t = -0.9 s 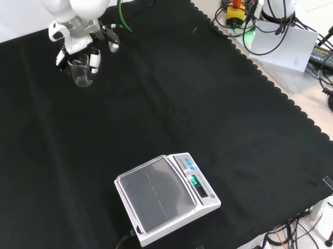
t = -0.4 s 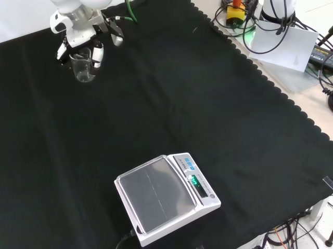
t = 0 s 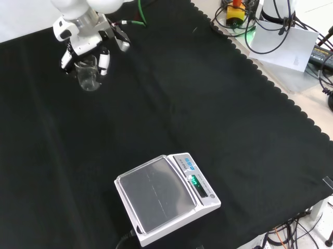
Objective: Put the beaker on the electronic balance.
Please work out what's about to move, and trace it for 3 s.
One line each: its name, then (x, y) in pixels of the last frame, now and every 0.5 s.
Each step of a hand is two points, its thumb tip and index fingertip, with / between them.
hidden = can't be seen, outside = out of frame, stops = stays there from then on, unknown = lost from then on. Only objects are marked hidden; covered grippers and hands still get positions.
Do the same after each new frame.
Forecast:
clear glass beaker: (87, 73) (106, 96) (134, 122) (145, 143) (151, 163) (161, 175) (162, 175)
white five-fingered robot hand: (100, 79)/(75, 74) (123, 101)/(92, 100) (152, 123)/(121, 128) (162, 144)/(131, 150) (167, 164)/(137, 173) (177, 175)/(148, 187) (188, 173)/(134, 199)

